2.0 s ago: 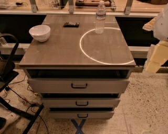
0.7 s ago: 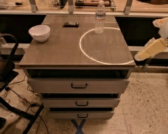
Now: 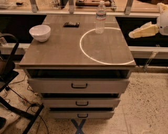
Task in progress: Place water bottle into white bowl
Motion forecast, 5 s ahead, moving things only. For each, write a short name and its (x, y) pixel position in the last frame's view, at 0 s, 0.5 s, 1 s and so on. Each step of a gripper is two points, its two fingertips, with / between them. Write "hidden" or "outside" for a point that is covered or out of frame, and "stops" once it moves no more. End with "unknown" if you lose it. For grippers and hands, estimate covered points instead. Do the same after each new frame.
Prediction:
robot gripper with yellow fingers: (130, 35)/(134, 31) (127, 31)/(131, 27) (123, 26)/(128, 23) (113, 21)/(118, 17) (107, 18)/(111, 14) (101, 18)/(106, 14) (97, 19)/(102, 14) (94, 20)/(99, 15) (93, 20)/(98, 15) (93, 19)/(98, 15) (93, 18)/(97, 16)

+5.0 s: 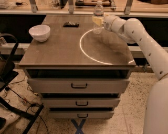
clear plastic water bottle: (98, 19) (96, 18) (93, 14) (82, 11) (73, 13) (65, 12) (57, 11) (52, 10) (47, 10) (43, 10) (40, 11)
robot gripper with yellow fingers: (93, 18)/(97, 16) (91, 18)/(95, 15) (87, 15)/(92, 12) (77, 13)/(81, 9) (67, 14)/(71, 10) (58, 12)/(63, 9) (50, 11)/(55, 8) (45, 10)/(50, 7) (40, 10)/(46, 7) (36, 10)/(42, 7) (33, 10)/(39, 7)

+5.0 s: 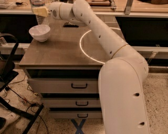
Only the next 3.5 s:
clear plastic water bottle: (40, 11) (40, 13) (39, 15) (39, 19) (38, 21) stops
robot gripper with yellow fingers: (33, 10)/(39, 7) (33, 14)/(38, 10) (33, 17)/(38, 13) (33, 21)/(38, 16) (33, 23)/(38, 19) (32, 23)/(38, 19) (32, 23)/(37, 19) (29, 25)/(38, 18)

